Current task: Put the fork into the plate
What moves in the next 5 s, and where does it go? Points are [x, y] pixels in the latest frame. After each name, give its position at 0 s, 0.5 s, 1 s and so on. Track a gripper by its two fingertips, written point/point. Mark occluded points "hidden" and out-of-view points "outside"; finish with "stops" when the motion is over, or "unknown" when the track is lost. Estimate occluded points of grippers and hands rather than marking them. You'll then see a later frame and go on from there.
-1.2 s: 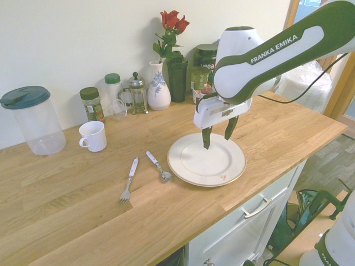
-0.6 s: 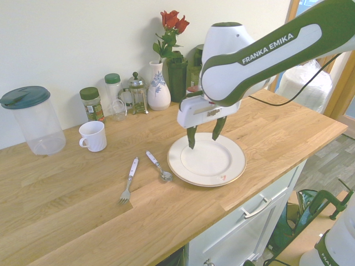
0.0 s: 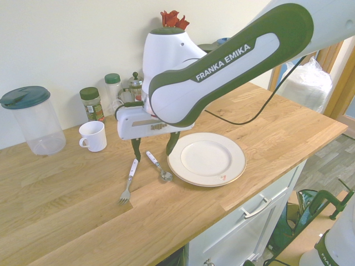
white-handled fork: [130, 180] [130, 180] [130, 180] [130, 180] [131, 180] [131, 179] [140, 173] [167, 166] [195, 158] [204, 159] [206, 163]
robot gripper: [139, 161]/[168, 156] [127, 172]/[157, 168] [121, 173]/[150, 172] [120, 173]/[143, 173] [127, 174]/[138, 175] [129, 173]/[134, 173] [138, 168]/[143, 168] [165, 160]/[170, 160] [192, 152]/[197, 153] [201, 153]/[206, 154] [203, 157]/[208, 158]

